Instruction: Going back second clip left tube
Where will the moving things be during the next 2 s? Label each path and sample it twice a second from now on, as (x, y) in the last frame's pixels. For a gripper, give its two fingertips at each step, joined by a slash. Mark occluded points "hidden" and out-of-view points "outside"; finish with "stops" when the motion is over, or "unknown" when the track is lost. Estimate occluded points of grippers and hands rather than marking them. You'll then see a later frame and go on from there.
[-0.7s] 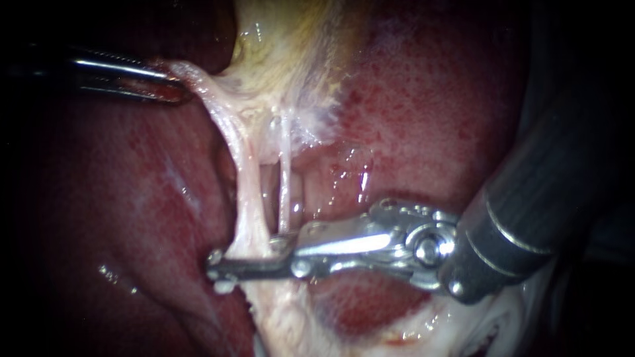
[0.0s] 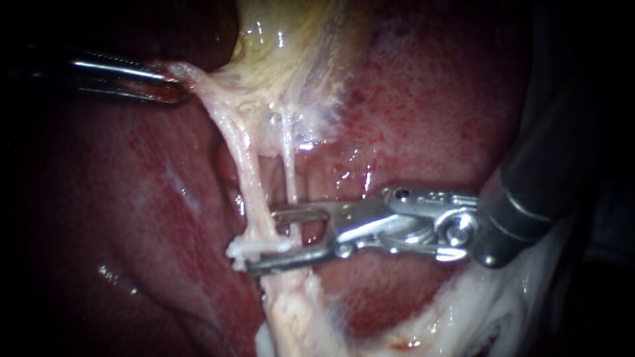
white surgical clip: (259, 246) (258, 246) (263, 248) (271, 252) (278, 255)
gallbladder with pale tubes: (277, 112) (277, 112) (281, 114) (289, 118) (295, 121)
left gripper: (189, 82)/(186, 99) (189, 84)/(185, 100) (199, 90)/(194, 106) (215, 101)/(209, 117) (227, 109)/(221, 125)
right gripper: (256, 217)/(244, 269) (316, 199)/(313, 262) (352, 187)/(352, 254) (371, 179)/(371, 247) (387, 173)/(387, 241)

